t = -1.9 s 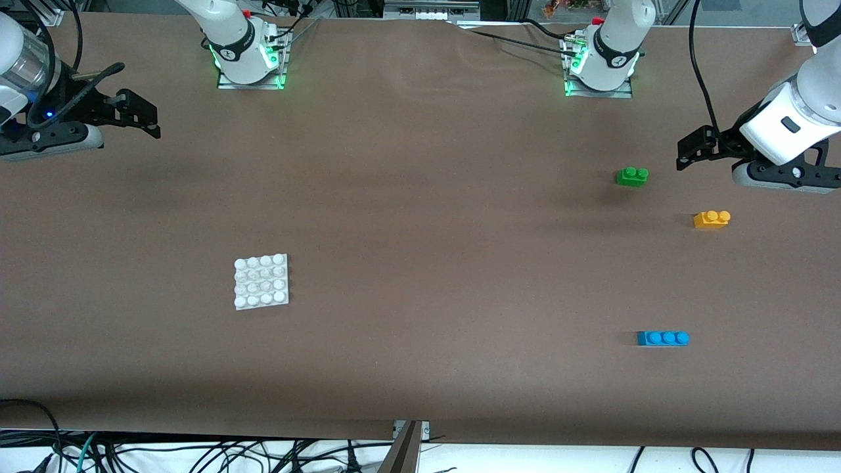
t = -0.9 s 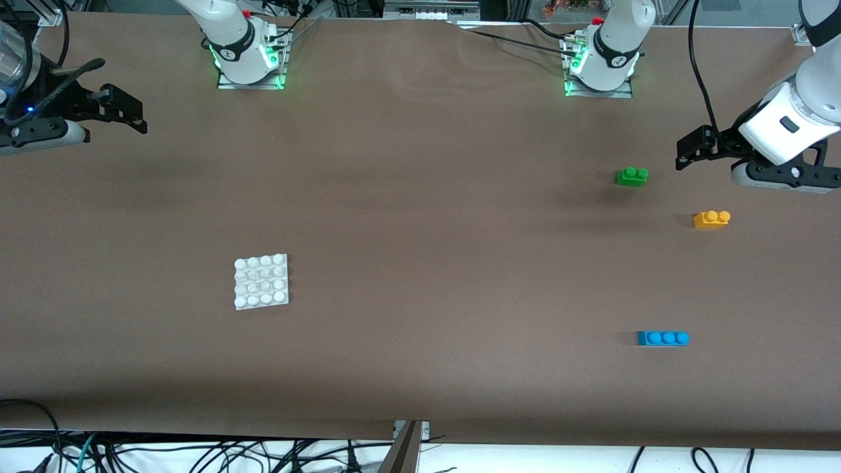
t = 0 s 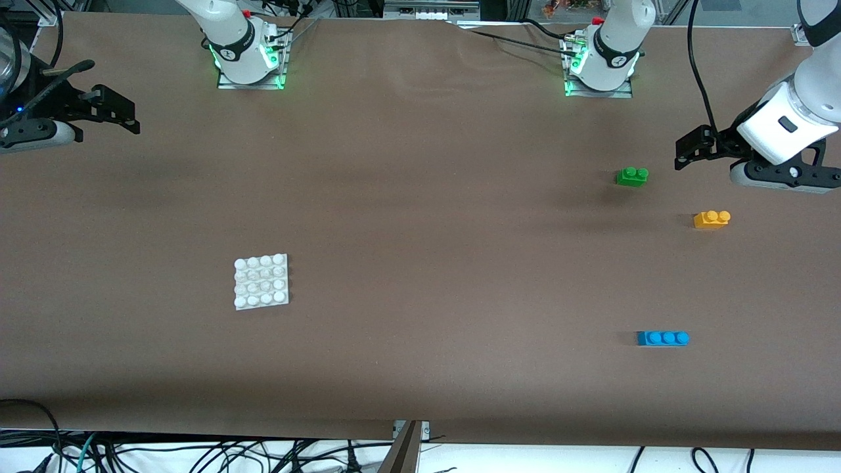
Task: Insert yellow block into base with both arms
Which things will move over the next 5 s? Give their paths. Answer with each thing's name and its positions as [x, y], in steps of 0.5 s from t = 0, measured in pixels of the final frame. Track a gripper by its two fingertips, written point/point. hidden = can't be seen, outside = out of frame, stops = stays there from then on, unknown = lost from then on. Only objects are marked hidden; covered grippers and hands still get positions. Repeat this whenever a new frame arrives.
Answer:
robot's right gripper: [83, 137]/[135, 129] [84, 137]/[135, 129] [84, 137]/[136, 130] [88, 146]/[139, 139] [142, 231]/[184, 225] [192, 262]/[228, 256] [216, 276]/[251, 270] [224, 284]/[258, 279] [225, 286]/[258, 281] [226, 286]/[258, 281] [234, 287]/[258, 284]

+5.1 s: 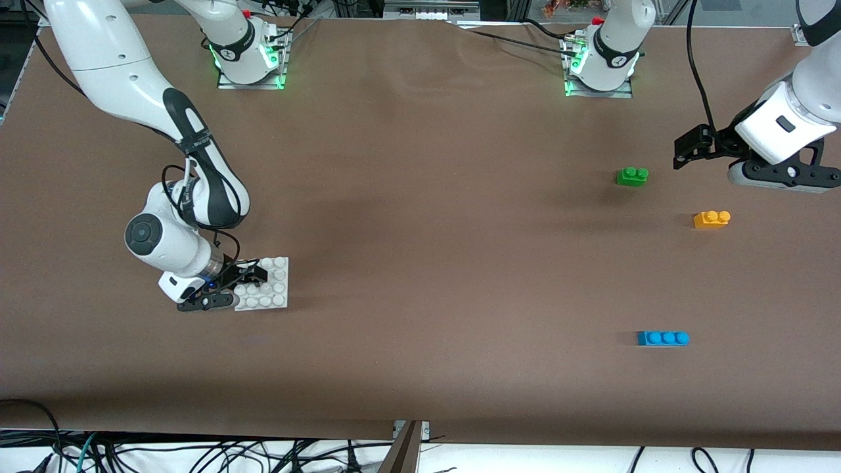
white studded base plate: [261, 284] [291, 284] [335, 281] [375, 276] [412, 272] [445, 265] [455, 262] stops
robot's right gripper: [237, 287]/[259, 284] [267, 287]/[290, 284] [306, 285]/[328, 283] [350, 280]/[373, 276] [388, 274]/[412, 273] [421, 265]/[445, 264] [432, 261]/[456, 260] [430, 258]/[460, 259] [392, 263]/[430, 268] [227, 226]/[273, 226] [95, 142]/[147, 139]

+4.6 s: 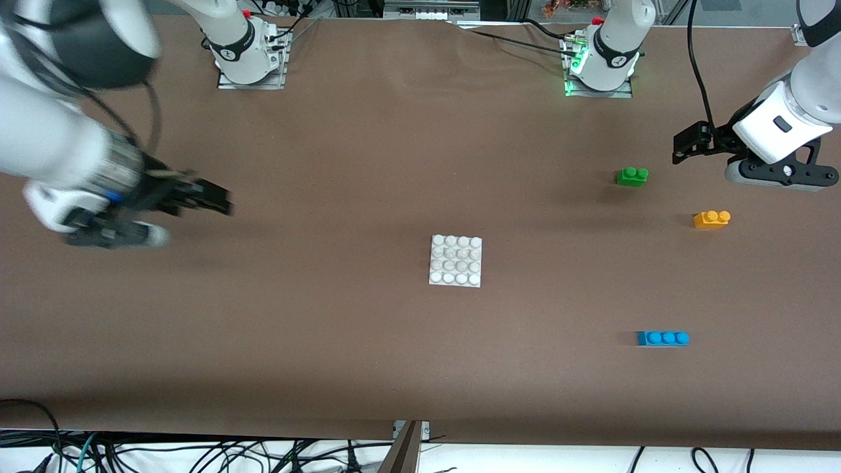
robot's left gripper: [676, 159]/[726, 165] [676, 159]/[726, 165] [685, 180]/[735, 183] [703, 203]/[747, 208] [716, 211]/[757, 217] [718, 217]/[756, 223] [703, 221]/[739, 226] [698, 219]/[731, 223] [698, 222]/[722, 225] [706, 222]/[732, 227] [706, 212]/[734, 218]
robot's right gripper: [183, 211]/[230, 210] [91, 134]/[144, 132] [86, 139]/[138, 135] [82, 137]/[135, 134] [78, 137]/[131, 134] [82, 141]/[135, 138] stops

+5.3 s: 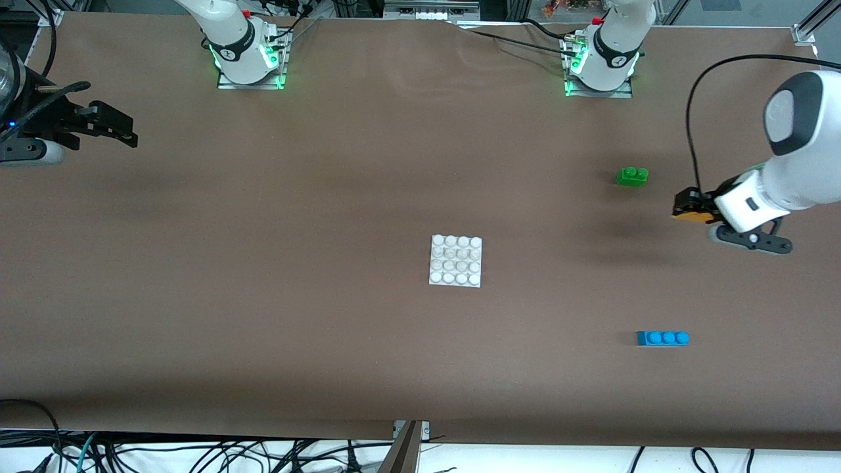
yellow block: [694, 213] hidden hidden hidden hidden hidden hidden hidden hidden hidden [459, 251]
robot's left gripper: [676, 211]/[706, 217] [577, 201]/[606, 206] [495, 213]/[524, 217] [454, 242]/[480, 244] [446, 249]/[471, 250] [444, 251]/[469, 252] [444, 251]/[469, 252] [445, 252]/[470, 254] [441, 254]/[476, 255] [467, 237]/[507, 234] [583, 219]/[631, 218]

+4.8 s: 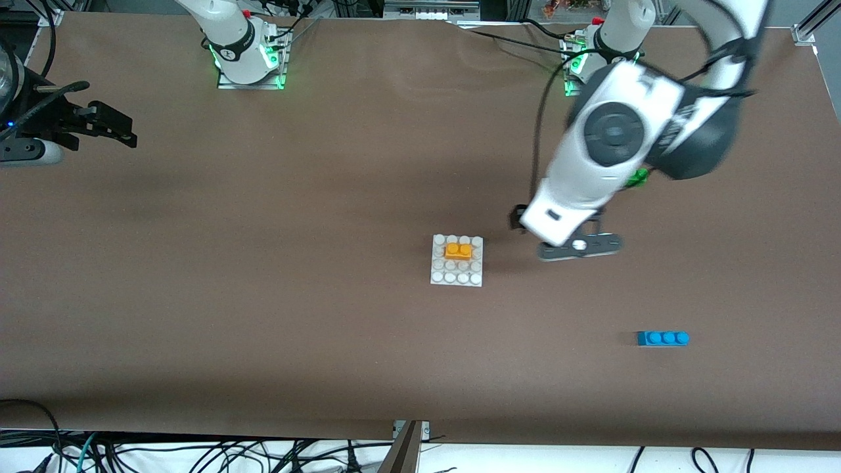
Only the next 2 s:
robot's left gripper: [524, 228]/[569, 222] [625, 198]/[675, 198] [671, 174]/[722, 176] [682, 176]/[734, 177] [682, 176]/[734, 176]

